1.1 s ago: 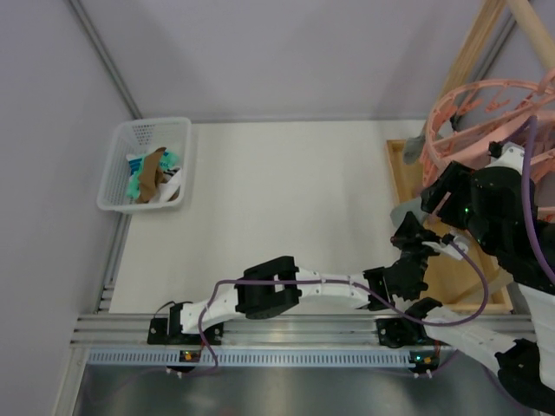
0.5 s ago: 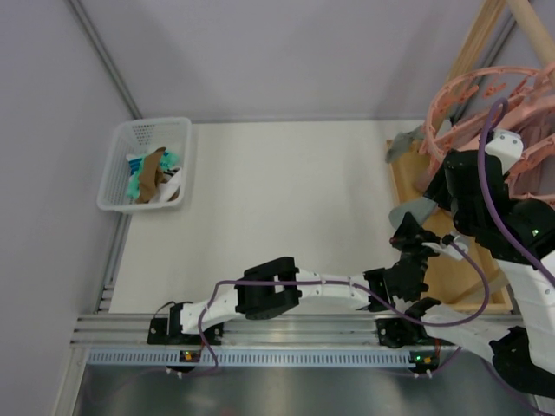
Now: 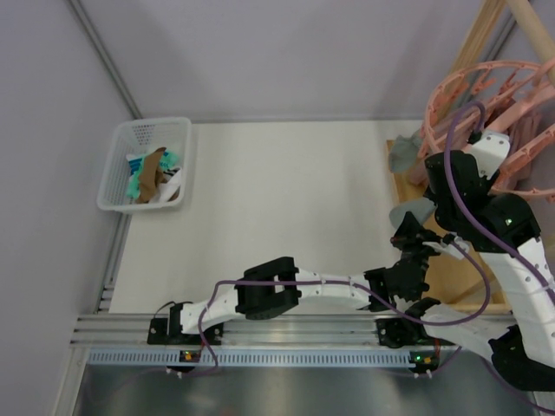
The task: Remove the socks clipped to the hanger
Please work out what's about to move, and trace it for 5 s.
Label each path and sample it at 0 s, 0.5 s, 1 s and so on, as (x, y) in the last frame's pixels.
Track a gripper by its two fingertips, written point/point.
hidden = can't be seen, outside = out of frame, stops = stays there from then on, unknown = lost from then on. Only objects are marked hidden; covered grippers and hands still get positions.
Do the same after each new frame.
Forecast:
grey sock: (413, 211) (412, 211) (407, 218) hidden hidden hidden (148, 162) stops
grey sock: (405, 153) (415, 147) (402, 147) (400, 147) (402, 152) (406, 151) (406, 156) (409, 170) (416, 184) (421, 185) (405, 193)
pink round clip hanger: (505, 128) (505, 127) (502, 127) (502, 129) (501, 131) (501, 131) (502, 134) (503, 139) (505, 143) stops
dusty pink cloth: (479, 151) (479, 151) (476, 152) (473, 155) (472, 156) (472, 156) (470, 156) (468, 156) (467, 157) (465, 158) (456, 156)
robot's left gripper: (410, 213)/(410, 213) (411, 213)/(411, 213) (393, 225)/(393, 225) (252, 156)/(252, 156) (140, 177)/(141, 177) (139, 191)/(156, 167) (243, 154)/(273, 147) (376, 158)/(395, 178) (417, 181)/(418, 182) (414, 199)/(414, 199) (393, 196)/(393, 196)
robot's right gripper: (443, 182)/(464, 190) (449, 180)/(459, 184) (457, 180)/(460, 181) (457, 182)/(460, 183) (454, 181)/(457, 182) (452, 181)/(456, 182) (455, 184)/(458, 185) (466, 198)/(469, 199) (455, 194)/(493, 208) (442, 196)/(478, 205) (413, 183)/(443, 192)

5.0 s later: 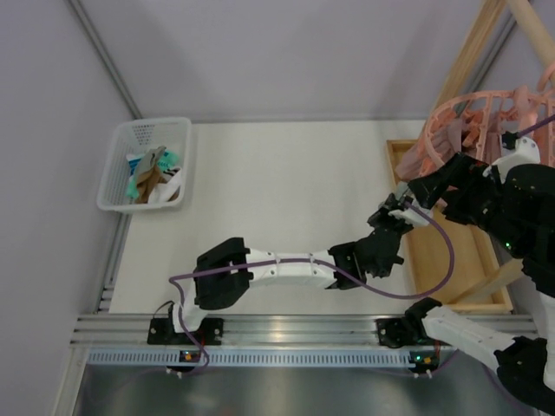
grey sock: (403, 193) (396, 197) (395, 195) (392, 196) (389, 197) (388, 198) (381, 203) hidden (160, 157) hidden (137, 164)
dusty pink cloth: (455, 156) (468, 166) (468, 163) (475, 155) (480, 152) (481, 151) (478, 151) (477, 149) (477, 149) (475, 149) (470, 148)
robot's left gripper: (393, 195)/(393, 195) (393, 196)/(393, 196) (392, 193)/(392, 193) (391, 194)/(391, 194) (390, 192)/(390, 192) (389, 192)/(389, 192) (384, 195)/(384, 195) (261, 145)/(261, 145) (148, 164)/(148, 164) (117, 169)/(136, 152) (166, 150)/(193, 134)
robot's right gripper: (411, 182)/(441, 191) (408, 167)/(435, 178) (406, 164)/(431, 174) (412, 163)/(436, 172) (416, 170)/(438, 179) (423, 163)/(441, 172) (434, 161)/(435, 161) (432, 163)/(433, 164) (428, 163)/(429, 164) (428, 163)/(429, 163) (398, 160)/(433, 171)

